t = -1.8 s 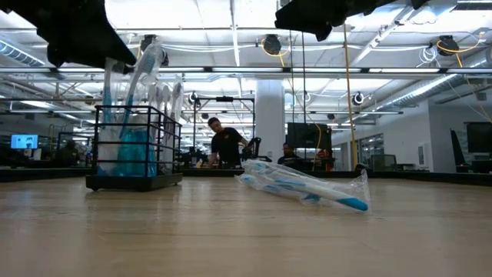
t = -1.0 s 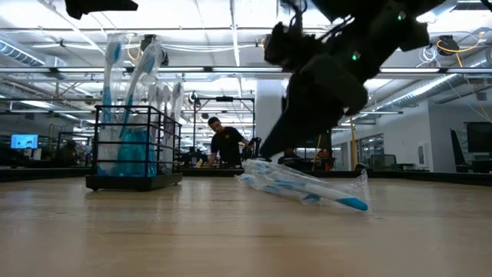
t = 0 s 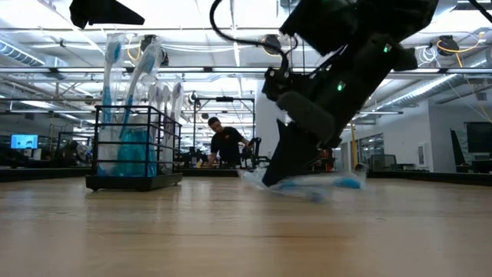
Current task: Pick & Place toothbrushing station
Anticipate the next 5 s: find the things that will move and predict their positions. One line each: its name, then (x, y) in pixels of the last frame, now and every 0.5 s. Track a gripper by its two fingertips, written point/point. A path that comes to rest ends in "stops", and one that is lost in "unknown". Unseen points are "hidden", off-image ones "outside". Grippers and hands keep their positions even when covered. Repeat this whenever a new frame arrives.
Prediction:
wrapped blue and white toothbrush: (306, 180) (316, 179) (296, 96) (261, 9) (267, 2) (266, 2) (262, 1) (225, 3) (163, 21) (138, 57) (133, 80)
robot's left gripper: (145, 19)/outside (145, 19)/outside (150, 25)/(159, 2) outside outside outside outside outside outside (133, 32)/(133, 32) (134, 69)/(135, 68)
robot's right gripper: (268, 183)/(275, 182) (270, 184)/(271, 183) (252, 89)/(252, 89) outside outside outside outside outside outside outside/(281, 2) outside/(281, 2)

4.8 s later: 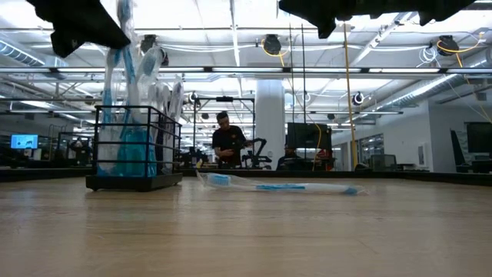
wrapped blue and white toothbrush: (130, 72) (137, 91) (141, 106) (131, 104) stops
wrapped blue and white toothbrush: (281, 185) (281, 185) (281, 185) (281, 185) (281, 185) (281, 185) (279, 168) (252, 50) (243, 10) (242, 10) (228, 16)
robot's left gripper: (131, 46)/(131, 45) (144, 90)/(145, 89) (147, 92)/(148, 90) (144, 59)/(149, 38) (150, 7)/outside (152, 20)/outside (155, 31)/(160, 7) (165, 17)/outside outside outside outside
robot's right gripper: outside/(281, 2) outside/(281, 2) outside/(281, 4) (277, 16)/(274, 29) (248, 153)/(249, 148) (287, 200)/(285, 194) (288, 189)/(288, 189) (251, 51)/(251, 51) outside outside (236, 10)/(237, 14)

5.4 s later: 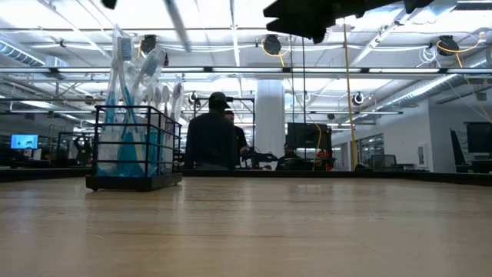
wrapped blue and white toothbrush: (128, 103) (128, 103) (128, 103) (134, 102) (144, 101) (145, 101) (141, 101) stops
wrapped blue and white toothbrush: (170, 4) (152, 54) (145, 58) (146, 74) (155, 94) (152, 95) (145, 99) stops
robot's left gripper: outside (162, 24)/(162, 23) (152, 7)/(152, 7) (157, 52)/(157, 52) (166, 74)/(167, 73) (162, 77)/(167, 72) (156, 62)/(164, 41) (152, 11)/outside outside (149, 8)/outside (131, 47)/(129, 30)
robot's right gripper: (264, 13)/(268, 26) (270, 25)/(273, 37) (270, 27)/(273, 39) (270, 27)/(273, 39) (270, 27)/(273, 39) (270, 27)/(273, 38) (270, 27)/(273, 38) (270, 27)/(273, 38) outside/(314, 8) (348, 33)/(342, 46) (356, 38)/(350, 52)

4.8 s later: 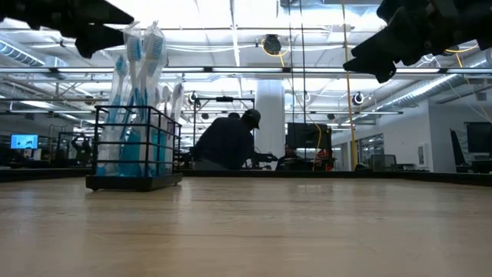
robot's left gripper: (138, 38)/(136, 20) (123, 61)/(124, 47) (114, 75)/(116, 62) (111, 78)/(113, 66) (110, 81)/(113, 70) (117, 83)/(117, 71) (119, 88)/(113, 76) (123, 82)/(115, 70) stops
robot's right gripper: (354, 49)/(347, 63) (357, 42)/(352, 54) (365, 58)/(361, 69) (370, 66)/(367, 76) (374, 67)/(371, 78) (376, 69)/(372, 79) (383, 63)/(374, 75) (387, 63)/(376, 75) (412, 50)/(391, 67) (399, 60)/(384, 73) (391, 79)/(380, 90)

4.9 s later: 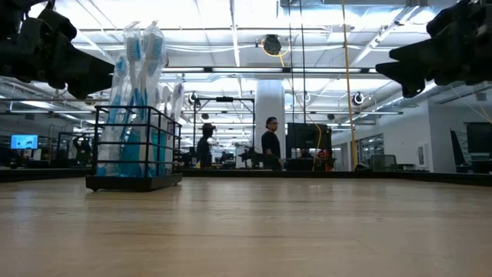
robot's right gripper: (395, 75)/(382, 86) (392, 88)/(382, 100) stops

